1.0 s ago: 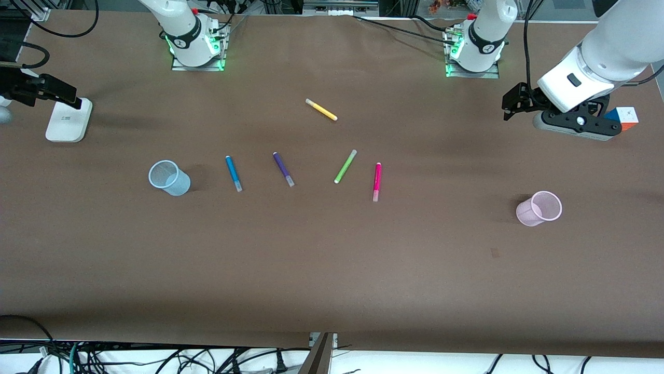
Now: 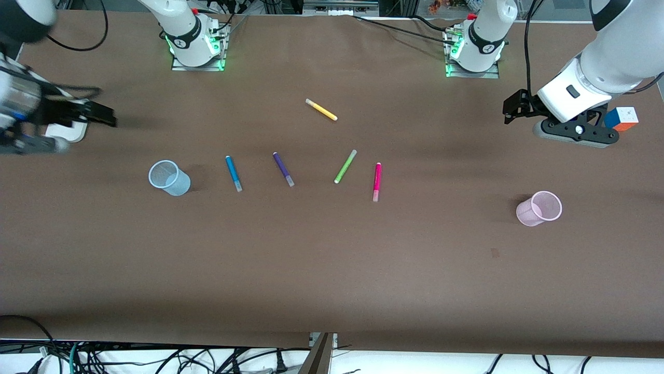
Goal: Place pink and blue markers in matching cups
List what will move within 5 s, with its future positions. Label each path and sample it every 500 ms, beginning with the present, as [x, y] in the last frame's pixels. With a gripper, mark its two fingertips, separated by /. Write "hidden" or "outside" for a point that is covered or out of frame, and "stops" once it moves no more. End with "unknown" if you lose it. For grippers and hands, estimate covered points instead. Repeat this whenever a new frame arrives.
blue marker: [233, 173] [233, 173] [233, 173] [233, 173] [233, 173] [233, 173] hidden hidden [174, 180] [171, 178] [168, 177]
robot's left gripper: [507, 120]/[547, 127] [507, 120]/[547, 127] [505, 120]/[544, 127] [464, 135]/[501, 141] [408, 166]/[440, 169] [370, 179]/[398, 180] [368, 183]/[395, 184] [364, 185]/[389, 186] [371, 188]/[382, 189] [379, 188]/[385, 188] [433, 176]/[439, 178]
robot's right gripper: [74, 123]/[113, 123] [159, 170]/[193, 164] [204, 194]/[233, 186] [222, 193]/[248, 184] [225, 188]/[250, 179] [234, 187]/[244, 183] [235, 192]/[239, 190] [205, 185]/[209, 181] [180, 182]/[182, 177] [175, 184]/[175, 178] [173, 177]/[173, 171]

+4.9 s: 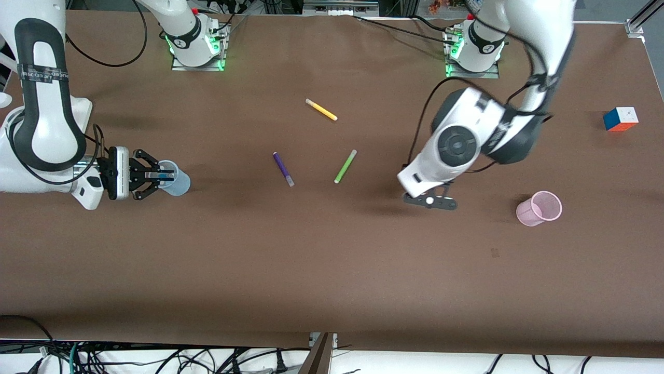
robot's left gripper: [416, 178]/[422, 179] [486, 183]/[492, 186] [523, 193]/[527, 199] [529, 199]/[531, 205] [528, 202]/[530, 208] [530, 199]/[534, 212] [541, 191]/[552, 221] [547, 161]/[568, 190] [531, 137]/[564, 158] [505, 129]/[543, 143] [506, 128]/[545, 141]
robot's right gripper: [172, 179]/[173, 173] [174, 173]/[173, 167] [169, 178]/[168, 160] [130, 196]/[144, 168] [125, 174]/[154, 163] [93, 150]/[130, 144] [21, 104]/[67, 102] [38, 100]/[83, 100] stops

